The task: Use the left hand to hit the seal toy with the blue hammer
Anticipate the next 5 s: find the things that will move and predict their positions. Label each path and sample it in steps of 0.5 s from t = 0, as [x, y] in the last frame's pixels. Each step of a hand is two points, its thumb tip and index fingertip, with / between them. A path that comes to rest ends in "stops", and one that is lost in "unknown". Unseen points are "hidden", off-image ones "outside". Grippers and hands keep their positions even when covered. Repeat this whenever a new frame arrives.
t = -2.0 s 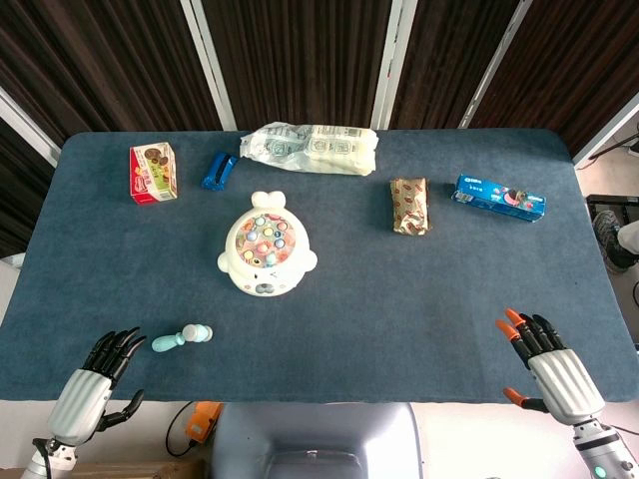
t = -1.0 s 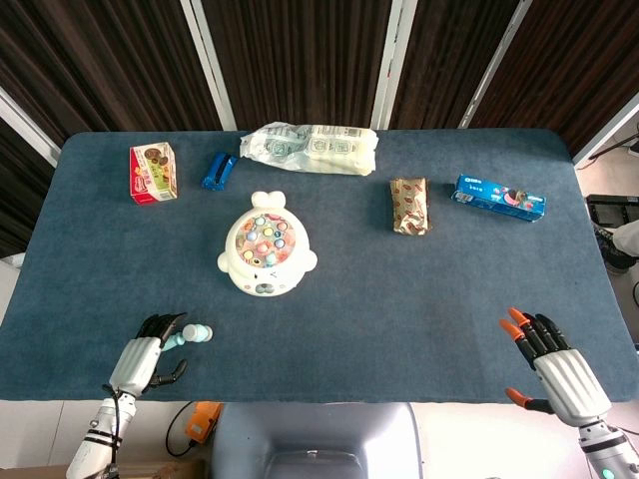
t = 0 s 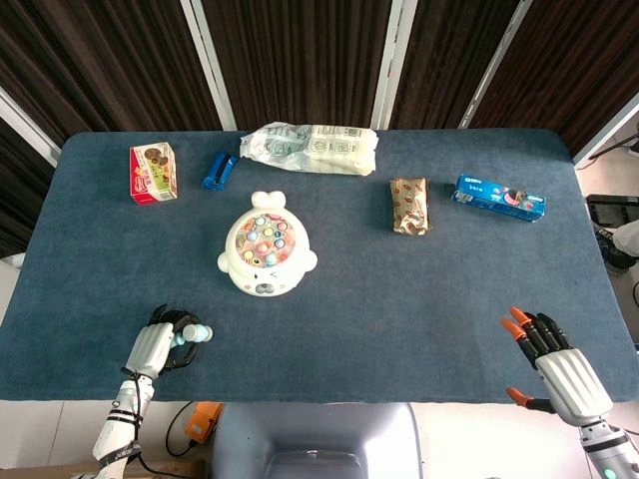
light blue toy hammer: [184, 337] [184, 337] [184, 336] [183, 336] [179, 334] [174, 329] [163, 322] [190, 298] [233, 261] [252, 248] [258, 246]
left robot hand: [195, 345]/[200, 321] [192, 343]/[195, 322] [187, 341]/[188, 321] [186, 341]/[187, 321] [183, 339]/[179, 319] [177, 333]/[170, 313] [168, 324]/[155, 304] [194, 302]/[181, 280] [236, 267]/[229, 244] [253, 255]/[248, 233] [259, 253]/[254, 232]

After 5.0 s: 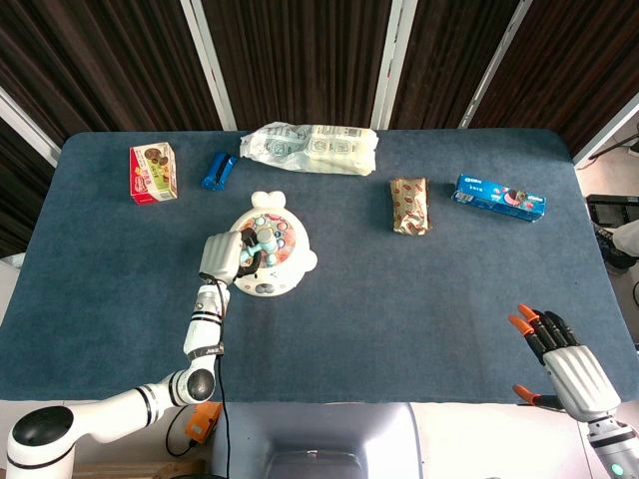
light blue toy hammer: [258, 246] [252, 244] [244, 237] [236, 234] [239, 237] [242, 239] [225, 267] [213, 295] [212, 300] stops
left robot hand: [259, 253]/[254, 232] [253, 250]/[247, 230] [247, 244]/[240, 223] [239, 239]/[231, 217] [242, 243]/[234, 221] [244, 245]/[237, 223] [227, 274]/[223, 251] [215, 301]/[212, 278] [215, 305]/[211, 284] [211, 306]/[208, 285] [209, 308]/[208, 285]

